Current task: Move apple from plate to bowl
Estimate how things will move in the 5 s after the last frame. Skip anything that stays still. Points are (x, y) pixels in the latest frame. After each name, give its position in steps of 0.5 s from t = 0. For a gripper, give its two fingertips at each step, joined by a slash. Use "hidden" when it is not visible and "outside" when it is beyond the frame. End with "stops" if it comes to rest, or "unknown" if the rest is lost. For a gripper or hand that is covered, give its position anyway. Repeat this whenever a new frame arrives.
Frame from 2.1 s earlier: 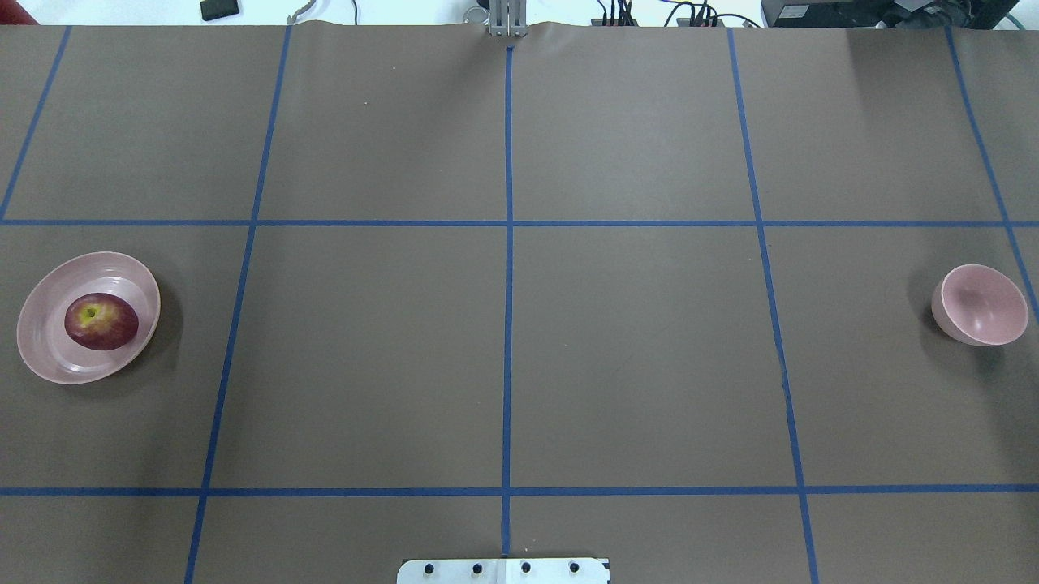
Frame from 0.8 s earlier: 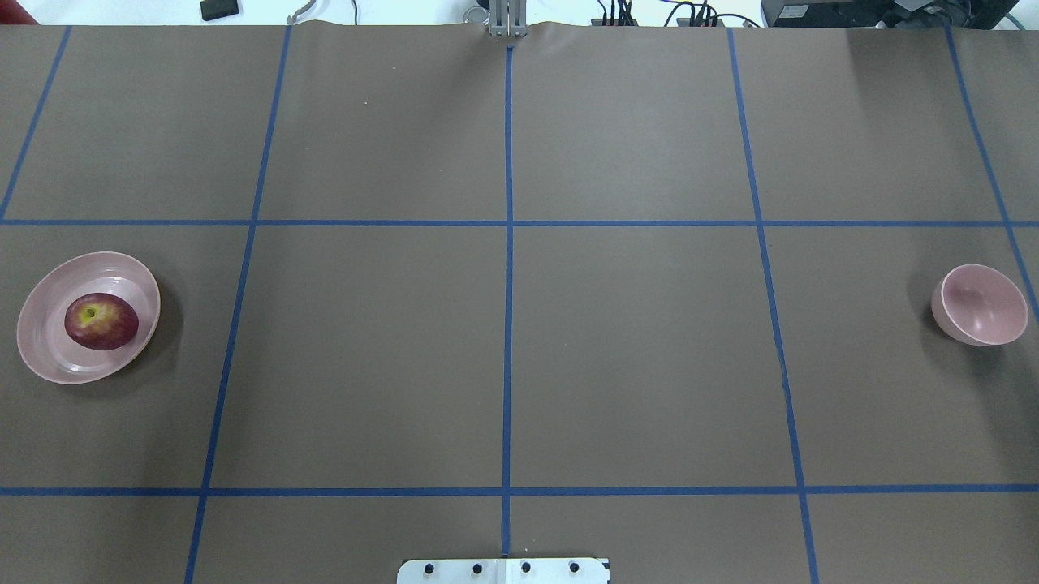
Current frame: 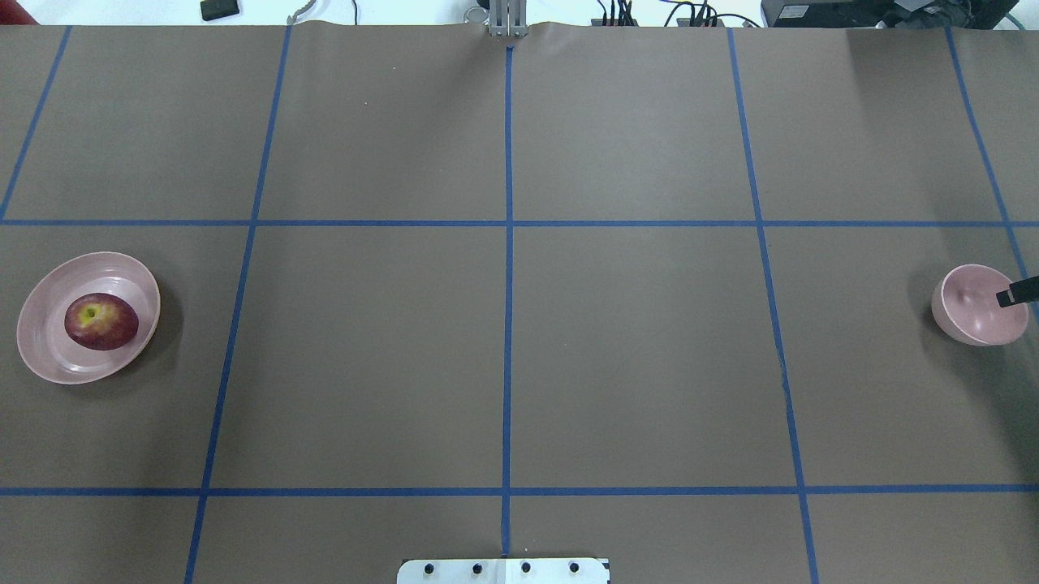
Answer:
pink bowl: (979, 305) (974, 309) (942, 255) (812, 226) (619, 237) (535, 261) (511, 282) (508, 287) stops
robot's right gripper: (1010, 303)/outside (1010, 314)/(1019, 313) (987, 265)/(989, 265) (857, 188)/(859, 189) (639, 234)/(642, 235) (563, 274)/(566, 274) (548, 292)/(550, 293) (530, 272)/(567, 282) (580, 181)/(642, 201) (755, 118)/(820, 126) (943, 139)/(1007, 134)

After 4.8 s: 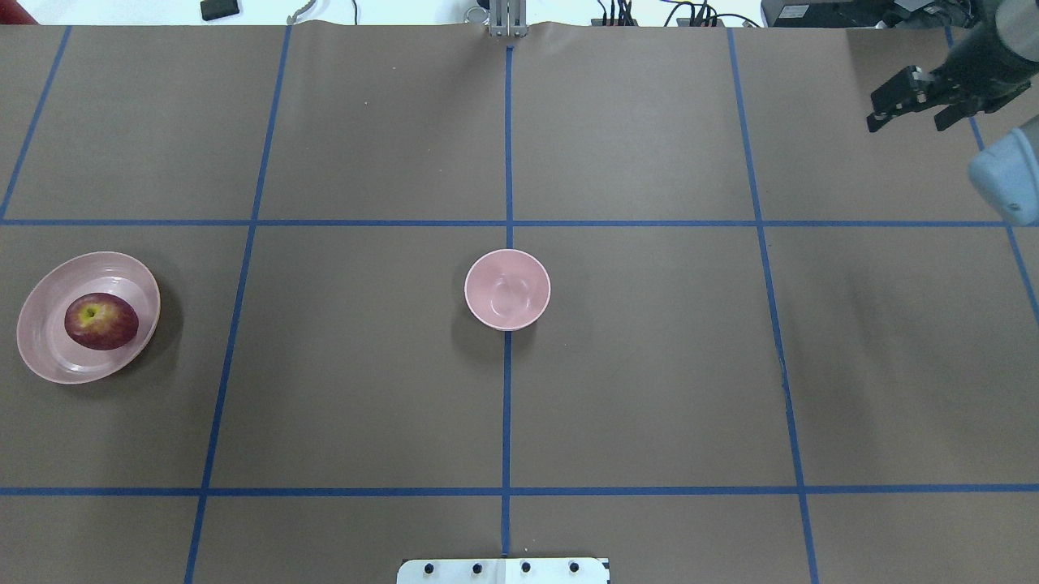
red apple: (101, 321) (101, 321) (101, 321) (101, 321) (97, 321) (96, 321) (125, 305) (269, 239) (439, 263) (508, 293) (511, 297)
robot's left gripper: outside outside/(12, 226) (42, 286)/(102, 296) (60, 309)/(120, 320) (76, 313)/(132, 324) (89, 314)/(135, 324) (118, 296)/(164, 305) (264, 235)/(318, 237) (434, 263)/(487, 257) (486, 293)/(537, 286) (488, 293)/(539, 287)
robot's right gripper: (883, 125)/(947, 124) outside outside stops

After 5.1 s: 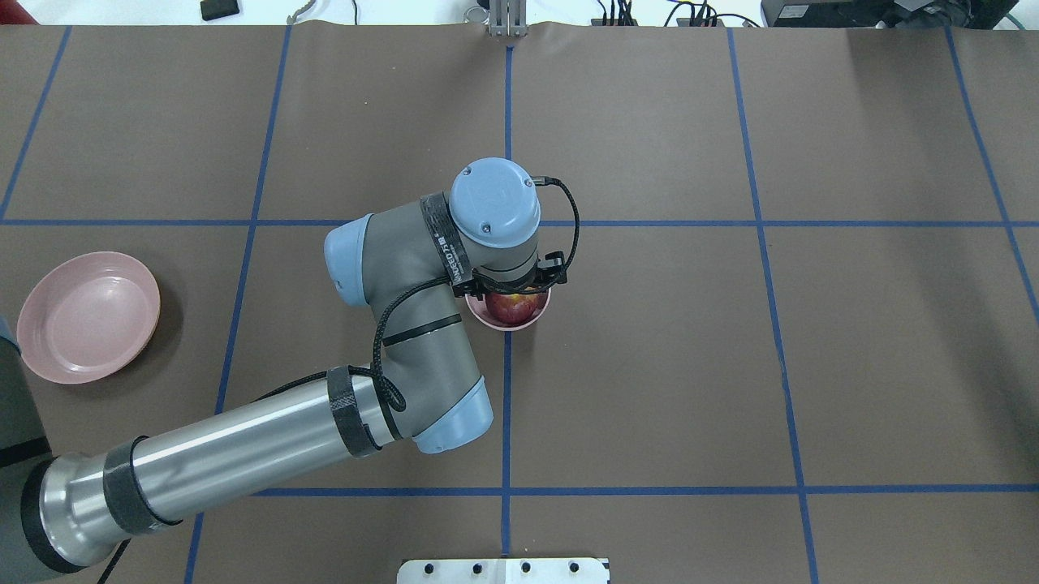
robot's left gripper: (485, 293)/(540, 286) (485, 289)/(546, 282) (421, 268)/(485, 268) (224, 192)/(292, 200) outside/(41, 178) outside outside outside stops

